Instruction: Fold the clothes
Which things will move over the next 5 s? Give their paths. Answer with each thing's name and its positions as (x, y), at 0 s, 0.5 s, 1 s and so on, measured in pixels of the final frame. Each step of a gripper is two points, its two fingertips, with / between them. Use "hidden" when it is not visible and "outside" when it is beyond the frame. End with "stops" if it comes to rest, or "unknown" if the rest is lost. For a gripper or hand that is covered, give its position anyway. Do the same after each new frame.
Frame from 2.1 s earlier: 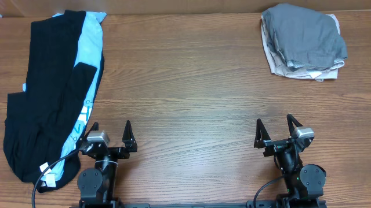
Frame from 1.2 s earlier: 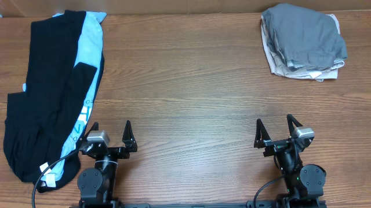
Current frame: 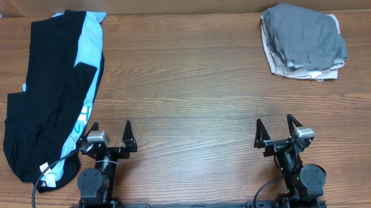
robot's left gripper: (98, 123)/(128, 121) (98, 123)/(128, 121) (98, 123)/(128, 121) (97, 124)/(126, 121) (96, 124)/(125, 121) (86, 118)/(118, 112) (77, 85)/(112, 79) (83, 75)/(115, 74) (66, 81)/(89, 79) (68, 90)/(87, 89) (74, 98)/(91, 98)
robot's right gripper: (257, 121)/(286, 116) (257, 121)/(286, 116) (257, 121)/(286, 116) (257, 121)/(286, 116) (255, 125)/(283, 119) (260, 121)/(290, 116) (260, 96)/(291, 94) (244, 83)/(270, 84) (241, 85)/(264, 86) stops

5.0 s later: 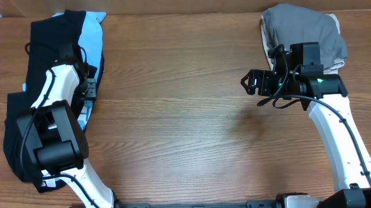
black t-shirt: (49, 95) (49, 95) (49, 95) (49, 95) (48, 94) (49, 91) (88, 73) (156, 84) (198, 84) (209, 71) (215, 69)
robot's left gripper: (74, 98)/(91, 98) (76, 98)/(87, 98) (78, 101)/(89, 101) (81, 100)/(83, 100) (75, 91)/(76, 91) (79, 83)/(79, 83) (145, 43)/(145, 43) (226, 50)/(226, 50) (241, 25)/(241, 25) (244, 1)/(244, 1) (245, 4)/(245, 4)
robot's right gripper: (241, 85)/(264, 86) (242, 85)/(266, 86) (242, 85)/(265, 86) (243, 85)/(267, 86) (243, 85)/(267, 86) (244, 83)/(266, 84) (251, 81)/(271, 83) (311, 76)/(336, 87) (300, 85)/(323, 92) (260, 94)/(278, 92) (243, 83)/(260, 79)

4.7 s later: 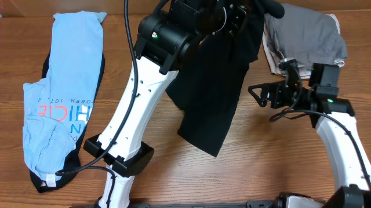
black t-shirt: (214, 69) (216, 68) (213, 65) (212, 62) (212, 55) (222, 53) (223, 59) (183, 80) (188, 42) (213, 20) (208, 35)
robot's left gripper: (246, 3)/(246, 3) (244, 2)/(244, 2) outside outside outside outside outside outside outside outside (108, 33)/(108, 33)
robot's right gripper: (248, 90)/(265, 86) (241, 82)/(256, 79) (234, 81)/(240, 76) (227, 82)/(227, 81) (264, 63)/(264, 63) (295, 55)/(295, 55) (324, 58)/(324, 58) (320, 52)/(320, 52) outside outside (275, 40)/(275, 40)

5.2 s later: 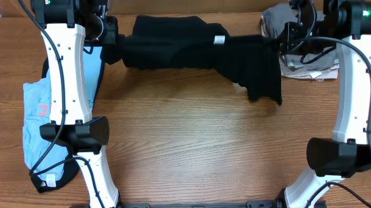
black t-shirt: (198, 51) (196, 60) (190, 77) (186, 92) (189, 100) (190, 101) (192, 101) (216, 107) (232, 112) stops
robot's left gripper: (111, 42)/(111, 42) (119, 67)/(120, 67) (127, 98)/(127, 98) (112, 121)/(126, 121) (113, 106)/(131, 106) (129, 47)/(157, 51) (130, 30)/(158, 35) (124, 30)/(153, 36) (137, 40)/(161, 45) (155, 49)/(175, 55) (162, 50)/(168, 51)
robot's right gripper: (274, 50)/(274, 50) (267, 77)/(267, 77) (255, 128)/(256, 128) (243, 146)/(256, 150) (235, 125)/(252, 128) (227, 116)/(246, 120) (230, 120)/(249, 128) (261, 114)/(281, 132) (285, 122)/(303, 143) (289, 103)/(307, 119) (289, 101)/(303, 111)

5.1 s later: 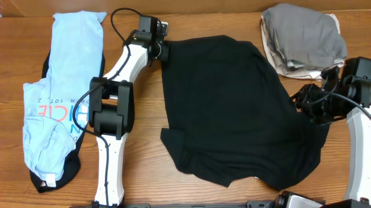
black t-shirt: (235, 113) (196, 108) (181, 106) (181, 107) (184, 98) (188, 87) (191, 84) stops
robot's left gripper: (164, 50)/(165, 50) (111, 63)/(111, 63) (91, 80)/(91, 80) (89, 77)/(89, 77) (89, 72)/(89, 72) (102, 69)/(102, 69) (116, 69)/(116, 69) (114, 70)/(115, 69) (112, 63)/(112, 63) stops
robot's right gripper: (288, 102)/(300, 110) (268, 101)/(280, 107) (245, 112)/(257, 117) (247, 108)/(258, 112) (249, 94)/(258, 97) (247, 61)/(257, 63) (243, 60)/(259, 63) (247, 53)/(270, 57) (214, 94)/(238, 92) (205, 132)/(223, 132) (207, 139)/(221, 139)

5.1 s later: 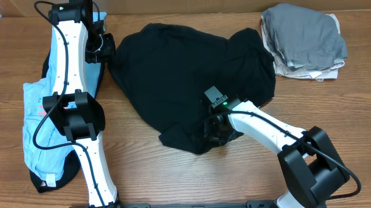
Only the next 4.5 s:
black t-shirt: (191, 84) (195, 83) (201, 78) (200, 76) (199, 78) (199, 79) (199, 79) (198, 83) stops
robot's right gripper: (210, 139)/(218, 140) (230, 151)/(230, 151) (254, 142)/(254, 142) (247, 103)/(250, 104) (224, 99)/(234, 100) (203, 116)/(212, 115) (203, 130)/(203, 130) (183, 159)/(198, 154) (200, 126)/(214, 124) (216, 138)/(230, 138)

